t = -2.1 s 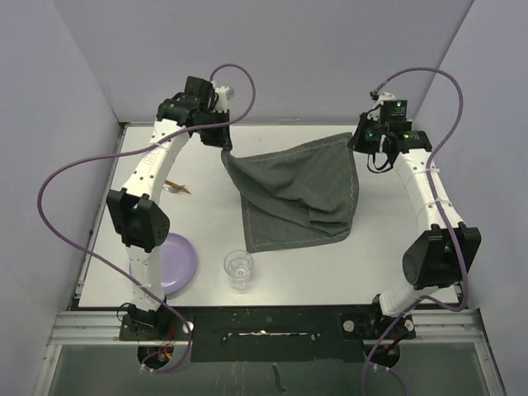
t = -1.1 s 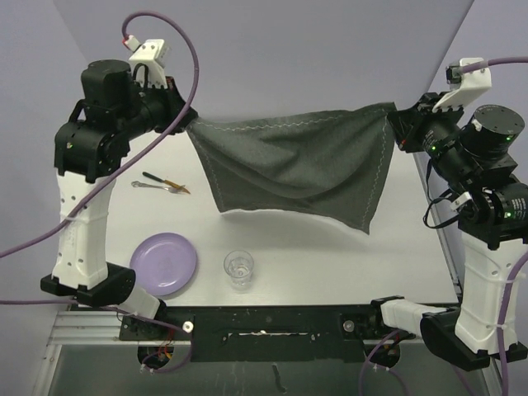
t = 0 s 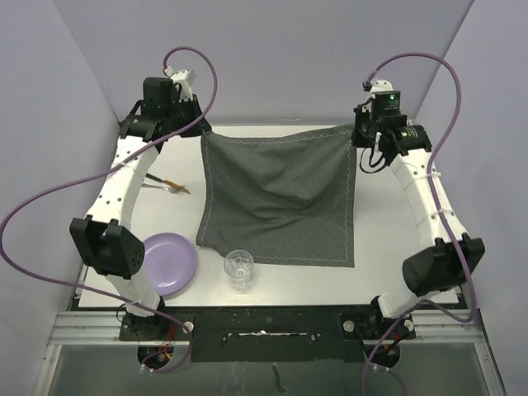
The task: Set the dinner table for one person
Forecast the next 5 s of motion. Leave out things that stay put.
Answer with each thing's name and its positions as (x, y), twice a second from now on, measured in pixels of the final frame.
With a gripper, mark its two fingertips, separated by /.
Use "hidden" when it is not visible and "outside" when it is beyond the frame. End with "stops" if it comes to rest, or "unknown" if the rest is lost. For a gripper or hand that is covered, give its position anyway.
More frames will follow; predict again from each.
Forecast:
robot's left gripper: (210, 128)/(211, 128) (223, 132)/(224, 132) (218, 126)/(223, 126) (212, 138)/(232, 135) (207, 158)/(229, 153) (227, 159)/(228, 159) (227, 174)/(228, 174) (226, 178)/(227, 178) (226, 179)/(227, 179) (224, 180)/(225, 180) (221, 179)/(222, 179)
robot's right gripper: (354, 136)/(356, 136) (345, 131)/(347, 131) (340, 134)/(341, 135) (329, 139)/(353, 139) (328, 146)/(343, 146) (329, 208)/(331, 208) (330, 225)/(332, 225) (330, 236)/(332, 237) (335, 245)/(337, 245) (337, 249)/(339, 249) (344, 248)/(346, 248)

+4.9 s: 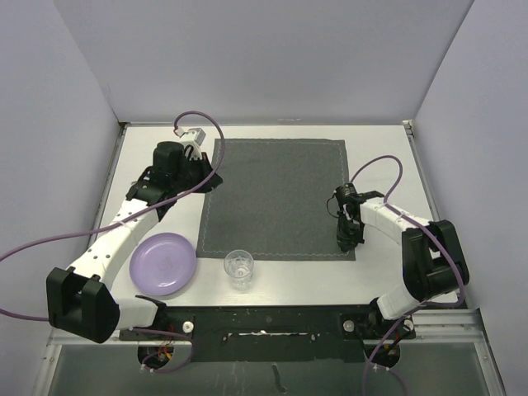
robot's left gripper: (221, 179)/(222, 179) (219, 180)/(220, 180) (218, 180)/(219, 180) (216, 180)/(217, 180) (216, 179)/(217, 179) (216, 180)/(217, 180) (216, 181)/(217, 181) (209, 183)/(218, 182) (190, 193)/(215, 187) (164, 200)/(192, 188) (151, 210)/(179, 194)
robot's right gripper: (343, 249)/(345, 249) (348, 248)/(350, 248) (350, 246)/(352, 246) (354, 243)/(356, 243) (354, 243)/(356, 243) (354, 242)/(356, 242) (353, 235)/(355, 235) (309, 212)/(327, 209) (264, 244)/(284, 231) (244, 251)/(262, 237) (247, 259)/(249, 257)

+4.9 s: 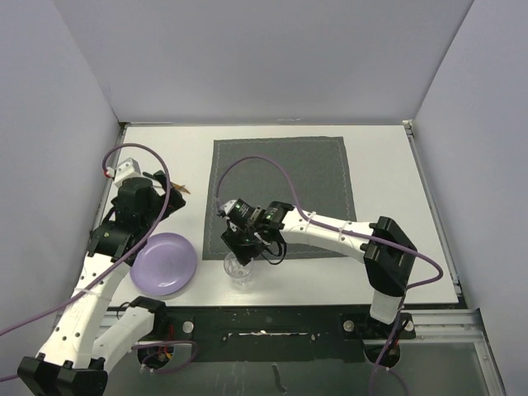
clear drinking glass: (239, 269) (235, 264) (290, 177) (323, 148) (331, 157) (329, 159) (322, 168) (325, 165) stops
robot's left gripper: (152, 209)/(180, 193) (152, 211)/(179, 195) (153, 215)/(180, 199) (156, 226)/(183, 210) (160, 230)/(187, 216) stops
robot's right gripper: (242, 261)/(253, 251) (242, 248)/(244, 247) (301, 169)/(303, 169) (338, 145)/(341, 145) (343, 156)/(345, 157) (340, 157)/(342, 157) (333, 164)/(335, 164) (337, 162)/(339, 161) stops

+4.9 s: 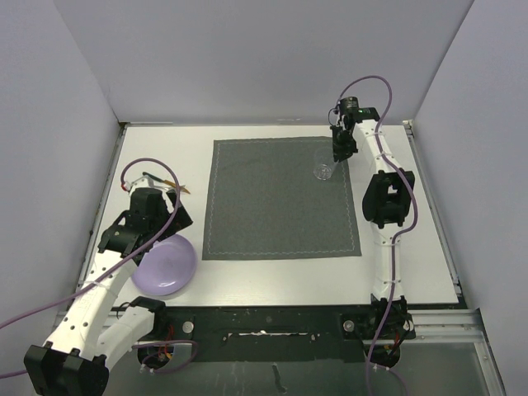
purple plate: (163, 264) (163, 264) (163, 264) (163, 264) (163, 264) (163, 264) (163, 264) (163, 264) (163, 265) (164, 275) (165, 279)
robot's left gripper: (162, 231)/(189, 217) (162, 232)/(189, 218) (164, 233)/(191, 219) (164, 233)/(192, 219) (154, 237)/(180, 219) (129, 258)/(147, 232) (126, 263)/(144, 236) (119, 261)/(137, 234) (114, 262)/(133, 235) stops
robot's right gripper: (336, 161)/(338, 161) (329, 160)/(344, 160) (327, 162)/(344, 162) (327, 153)/(344, 153) (279, 162)/(297, 156) (226, 226)/(239, 216) (193, 259)/(203, 247) (188, 263)/(197, 252) (186, 259)/(192, 252) (186, 258)/(189, 255) (185, 257)/(186, 256)

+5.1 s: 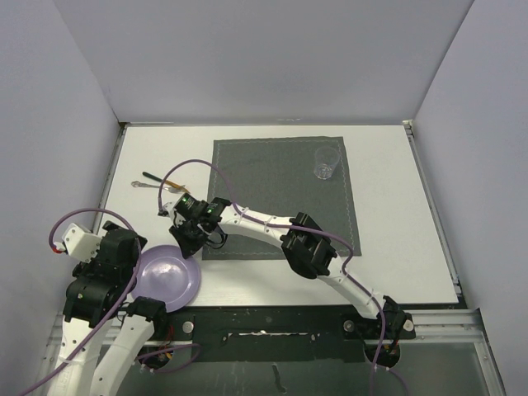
purple plate: (165, 279) (167, 262) (201, 211) (256, 172) (273, 203) (282, 200) stops
robot's left gripper: (113, 263)/(132, 235) (114, 263)/(133, 236) (114, 263)/(134, 236) (122, 264)/(141, 237) (128, 264)/(147, 238) stops
robot's right gripper: (185, 257)/(187, 255) (188, 243)/(189, 242) (213, 190)/(214, 189) (295, 169)/(297, 169) (303, 198)/(305, 198) (308, 197)/(310, 197) (306, 198)/(308, 198) stops

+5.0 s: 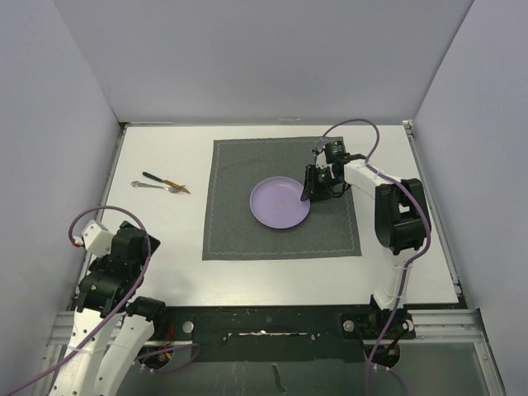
green-handled gold knife: (166, 182) (166, 182) (166, 182) (166, 182) (166, 182) (166, 182) (166, 182) (166, 182) (168, 183) (174, 191) (175, 191)
silver fork: (158, 186) (158, 186) (158, 186) (158, 186) (158, 186) (158, 186) (158, 186) (159, 185) (161, 184) (168, 192) (167, 193)
robot's left gripper: (129, 263)/(149, 238) (129, 263)/(149, 238) (132, 254)/(152, 229) (137, 199)/(155, 176) (143, 184)/(157, 162) (149, 184)/(162, 164) (152, 187)/(161, 173) (155, 185)/(160, 177) (159, 179)/(159, 178) (164, 191)/(165, 190) (164, 202)/(165, 201)
robot's right gripper: (302, 199)/(310, 200) (303, 199)/(312, 200) (309, 186)/(320, 187) (299, 191)/(314, 188) (302, 200)/(316, 197) (304, 201)/(318, 197) (308, 203)/(323, 199) stops

